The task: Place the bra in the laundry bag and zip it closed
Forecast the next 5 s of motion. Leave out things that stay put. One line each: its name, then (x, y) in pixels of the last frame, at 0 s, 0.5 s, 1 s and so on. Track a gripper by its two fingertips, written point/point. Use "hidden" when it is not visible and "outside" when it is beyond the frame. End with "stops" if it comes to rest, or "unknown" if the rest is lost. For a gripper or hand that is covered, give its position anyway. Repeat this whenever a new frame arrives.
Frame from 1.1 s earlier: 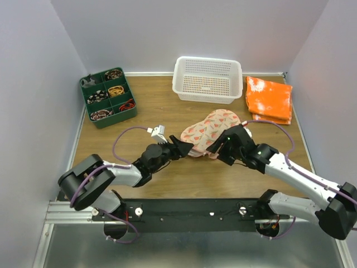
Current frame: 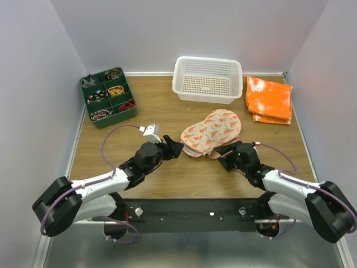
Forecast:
peach floral laundry bag: (212, 132) (212, 132) (212, 131) (208, 128) (208, 127) (209, 127) (211, 126) (213, 126) (211, 126) (208, 127) (197, 128)
left gripper: (184, 145)/(174, 140) (184, 145)/(175, 140) (185, 145)/(175, 140) (194, 155)/(182, 146) (204, 151)/(195, 141) (204, 147)/(198, 139) (202, 146)/(197, 139) (201, 144)/(197, 140) (194, 144)/(191, 141) (186, 146)/(183, 144) (188, 153)/(186, 151)
right gripper: (214, 149)/(219, 160) (212, 143)/(215, 154) (210, 143)/(213, 150) (207, 138)/(211, 144) (205, 138)/(209, 143) (205, 138)/(209, 143) (205, 137)/(209, 142) (205, 136)/(209, 141) (206, 136)/(210, 140) (210, 136)/(213, 140) (204, 134)/(208, 137)

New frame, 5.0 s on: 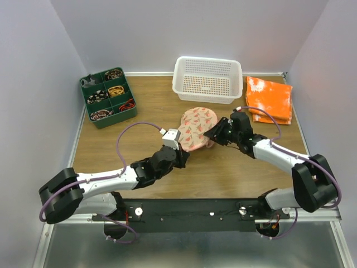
peach floral laundry bag: (197, 128) (199, 128) (201, 127) (202, 128) (203, 129) (202, 130) (200, 135) (198, 150) (200, 150) (202, 150) (203, 151)
left gripper: (188, 153)/(186, 151) (197, 152)/(195, 150) (204, 152)/(202, 150) (202, 154)/(199, 152) (193, 155)/(190, 152) (186, 152)/(184, 150) (179, 151)/(177, 147) (174, 155)/(169, 144) (180, 147)/(177, 133) (186, 143)/(183, 128) (190, 141)/(186, 122)
right gripper: (204, 134)/(208, 137) (209, 140)/(215, 150) (210, 142)/(215, 151) (212, 143)/(214, 146) (214, 143)/(216, 146) (214, 144)/(216, 147) (215, 149)/(217, 152) (218, 159)/(224, 162) (221, 146)/(231, 151) (218, 138)/(227, 143) (218, 139)/(227, 143)

